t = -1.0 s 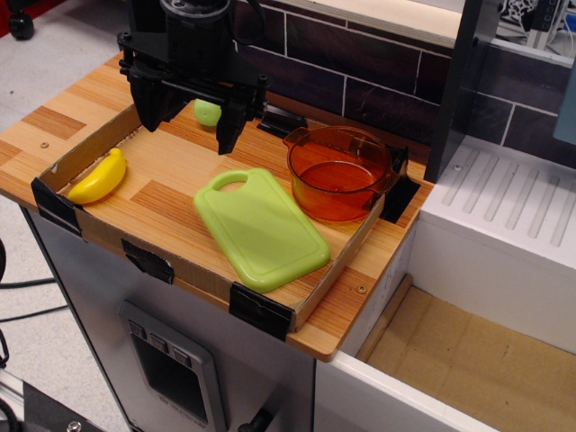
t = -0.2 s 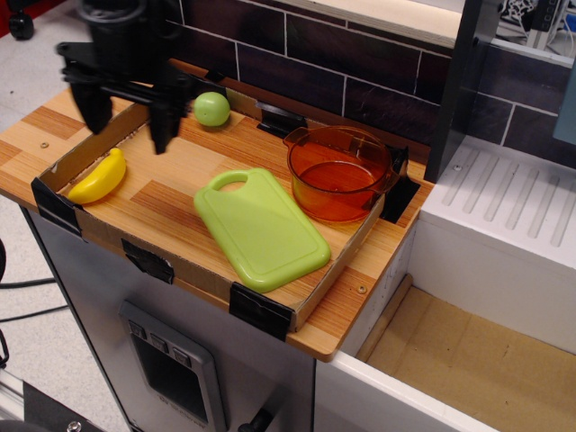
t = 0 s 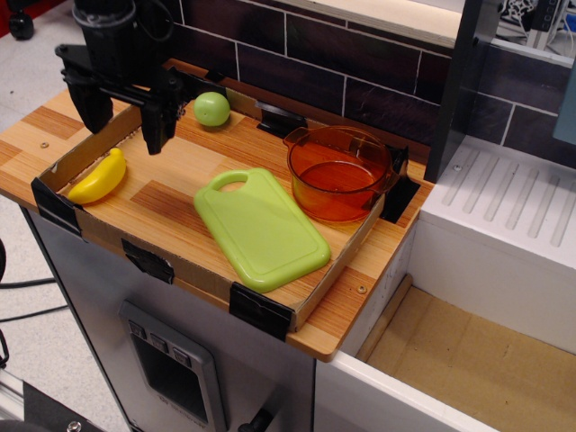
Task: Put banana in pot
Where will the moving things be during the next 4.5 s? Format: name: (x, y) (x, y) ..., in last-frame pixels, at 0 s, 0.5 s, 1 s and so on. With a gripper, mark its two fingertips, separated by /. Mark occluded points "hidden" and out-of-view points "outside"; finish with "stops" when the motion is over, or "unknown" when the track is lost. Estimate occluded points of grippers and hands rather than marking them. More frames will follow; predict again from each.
yellow banana: (100, 178) (100, 178) (100, 178) (98, 180) (95, 169) (182, 143) (269, 140) (319, 156) (337, 183) (342, 185)
black robot gripper: (95, 132)/(154, 154) (89, 150)/(142, 172) (82, 168)/(131, 191) (95, 172)/(125, 187) (95, 160)/(121, 171) (176, 132)/(209, 143) (261, 131)/(298, 142) (308, 145)/(348, 154) (312, 152)/(376, 162) (309, 107)/(382, 112)

